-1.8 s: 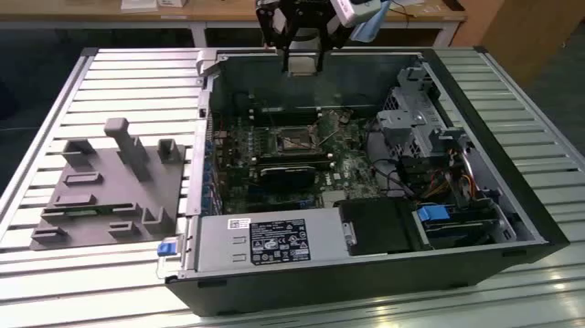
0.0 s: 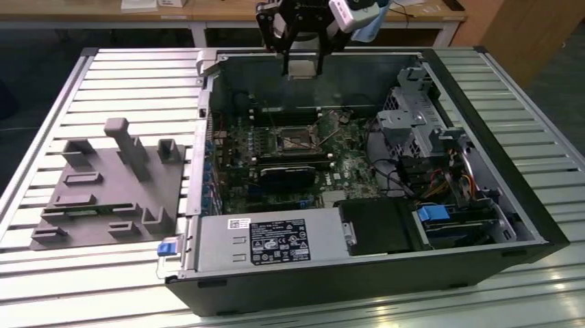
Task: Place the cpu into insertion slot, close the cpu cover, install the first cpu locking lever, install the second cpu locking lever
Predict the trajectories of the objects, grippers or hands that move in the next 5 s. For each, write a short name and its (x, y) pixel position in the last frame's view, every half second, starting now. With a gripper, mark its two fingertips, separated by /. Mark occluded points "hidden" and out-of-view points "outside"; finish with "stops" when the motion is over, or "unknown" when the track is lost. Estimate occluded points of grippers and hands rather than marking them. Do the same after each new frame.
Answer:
silver CPU chip: (302, 69) (301, 73) (301, 78) (300, 82) (300, 86) (300, 89) (300, 92) (300, 94) stops
gripper: (316, 72)/(289, 71) (316, 76)/(288, 76) (315, 81)/(288, 81) (315, 84)/(288, 84) (314, 88)/(288, 88) (314, 92)/(288, 92) (314, 94)/(288, 94) (314, 96)/(288, 94) (315, 98)/(289, 94) stops

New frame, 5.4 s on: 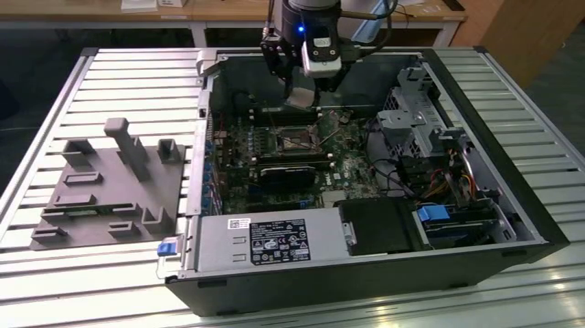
silver CPU chip: (301, 98) (301, 99) (301, 100) (302, 102) (302, 103) (302, 104) (303, 105) (303, 106) stops
gripper: (316, 103)/(292, 96) (316, 105)/(294, 96) (316, 107)/(295, 96) (317, 108)/(296, 97) (316, 110)/(297, 98) (316, 112)/(299, 98) (316, 114)/(300, 99) (315, 115)/(302, 100) (315, 117)/(303, 101) stops

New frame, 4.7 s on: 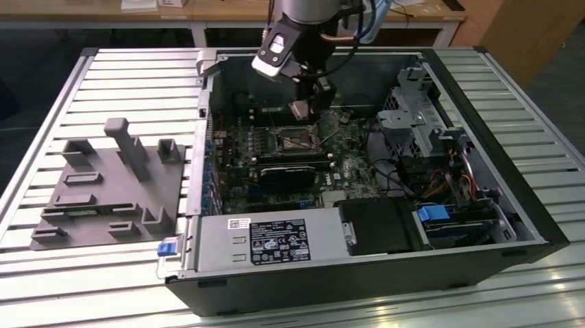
silver CPU chip: (304, 109) (304, 111) (304, 112) (303, 115) (301, 119) (300, 122) (299, 124) (299, 126) (299, 128) stops
gripper: (314, 119)/(305, 103) (313, 121)/(306, 104) (312, 124)/(307, 106) (309, 128)/(305, 111) (307, 131)/(303, 114) (306, 134)/(302, 117) (305, 136)/(302, 119) (305, 137)/(301, 120) (304, 140)/(301, 123) stops

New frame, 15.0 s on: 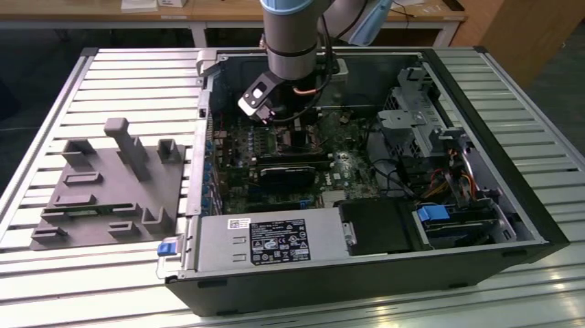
gripper: (298, 149)/(296, 132) (298, 150)/(296, 131) (298, 148)/(296, 129) (298, 147)/(296, 128) (298, 147)/(296, 128) (298, 145)/(296, 131) (297, 141)/(297, 135) (297, 138)/(297, 138) (297, 138)/(297, 138) (297, 136)/(297, 136) (298, 133)/(298, 133)

